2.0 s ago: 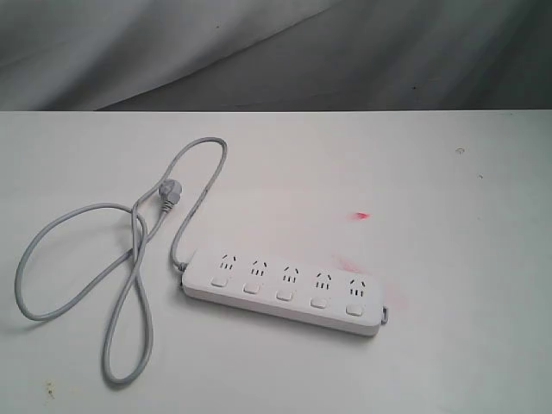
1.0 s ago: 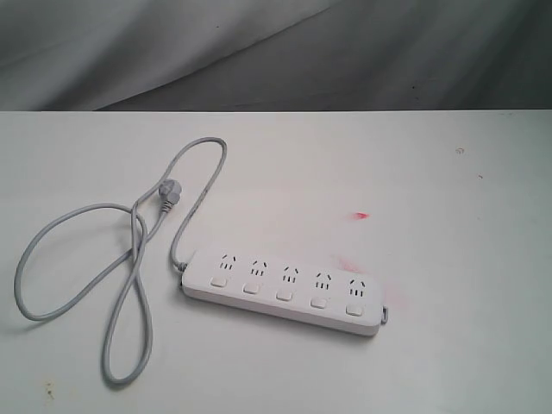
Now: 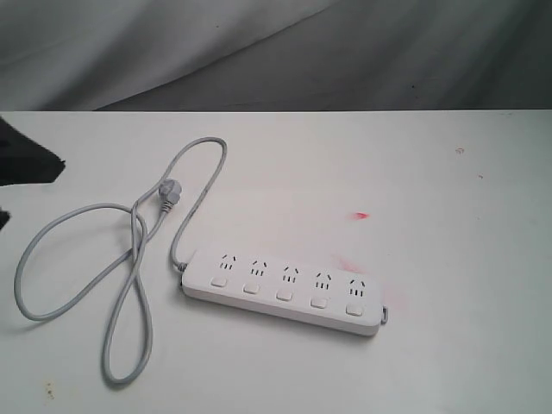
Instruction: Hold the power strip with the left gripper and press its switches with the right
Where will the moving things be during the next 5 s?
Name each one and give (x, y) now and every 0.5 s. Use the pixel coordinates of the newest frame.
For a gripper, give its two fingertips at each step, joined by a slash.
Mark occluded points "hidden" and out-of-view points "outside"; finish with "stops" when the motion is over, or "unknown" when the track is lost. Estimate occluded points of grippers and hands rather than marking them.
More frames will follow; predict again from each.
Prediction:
robot's left gripper: (61, 175)/(61, 175) (160, 206)/(160, 206) (177, 190)/(180, 251) (189, 213)/(180, 282) (196, 231)/(188, 297) (202, 235)/(195, 305) (205, 242)/(202, 309) (208, 249)/(207, 314) (209, 254)/(208, 313) (209, 260)/(206, 312) (209, 261)/(206, 312)

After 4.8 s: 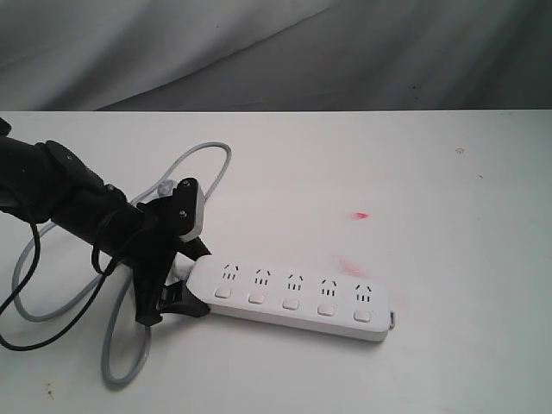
robot's right gripper: outside outside outside outside outside outside (429, 225)/(429, 225) (307, 200)/(307, 200) (242, 245)/(242, 245) (228, 268)/(245, 229) (210, 274)/(224, 226)

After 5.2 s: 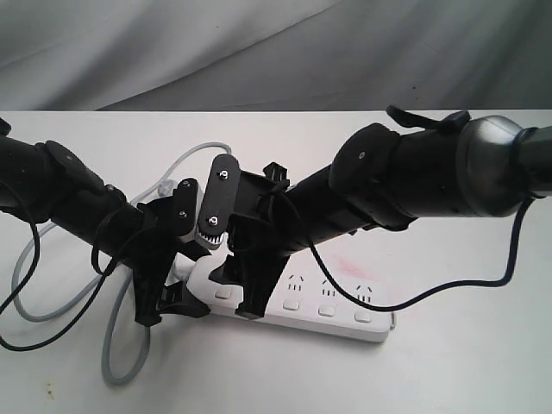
robot's right gripper: (210, 277)/(221, 229) (212, 284)/(225, 239) (213, 281)/(227, 237) (213, 285)/(227, 242) (209, 288)/(222, 245) (210, 286)/(224, 243) (216, 294)/(229, 250) (215, 298)/(229, 255) (216, 268)/(230, 222) (244, 284)/(257, 239) (246, 283)/(259, 237)

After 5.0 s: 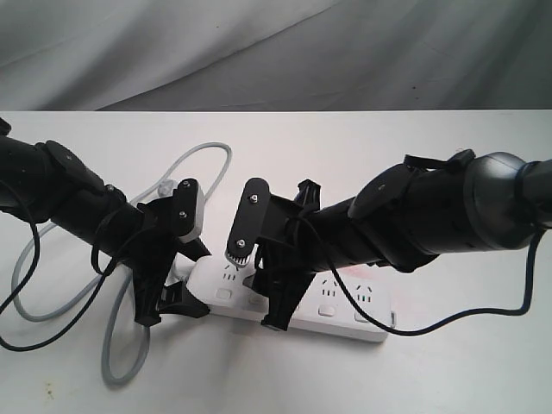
robot's right gripper: (246, 283)/(259, 237) (246, 289)/(259, 244) (245, 296)/(258, 251) (249, 293)/(262, 250) (260, 297)/(274, 253) (251, 284)/(264, 239) (246, 284)/(259, 239) (247, 293)/(260, 249) (250, 305)/(265, 262) (253, 290)/(267, 245) (283, 286)/(298, 240)

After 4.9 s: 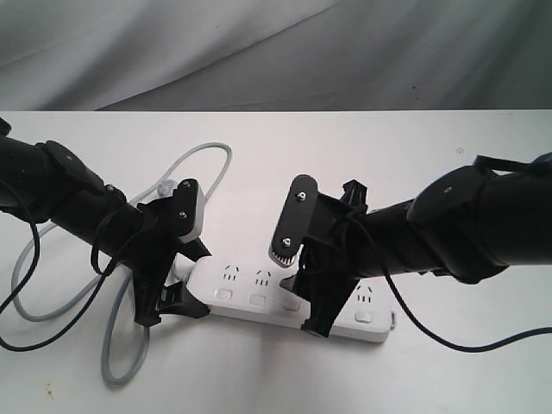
robot's right gripper: (283, 285)/(298, 239) (286, 295)/(300, 250) (285, 304)/(299, 260) (285, 308)/(301, 265) (291, 300)/(306, 256) (312, 286)/(330, 243) (317, 293)/(334, 250) (318, 301)/(334, 258) (316, 308)/(333, 265) (316, 310)/(333, 268) (323, 316)/(339, 273)

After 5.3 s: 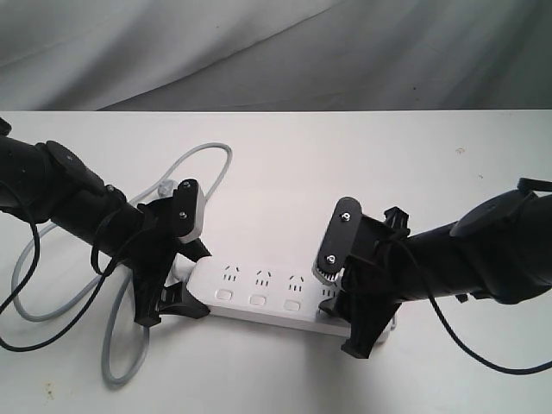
robot's right gripper: (329, 316)/(344, 273) (333, 300)/(349, 255) (360, 307)/(378, 261) (361, 315)/(379, 270) (357, 321)/(374, 277) (359, 294)/(380, 249) (361, 274)/(387, 232) (433, 258)/(433, 258) (458, 251)/(458, 251) (519, 236)/(519, 236) outside

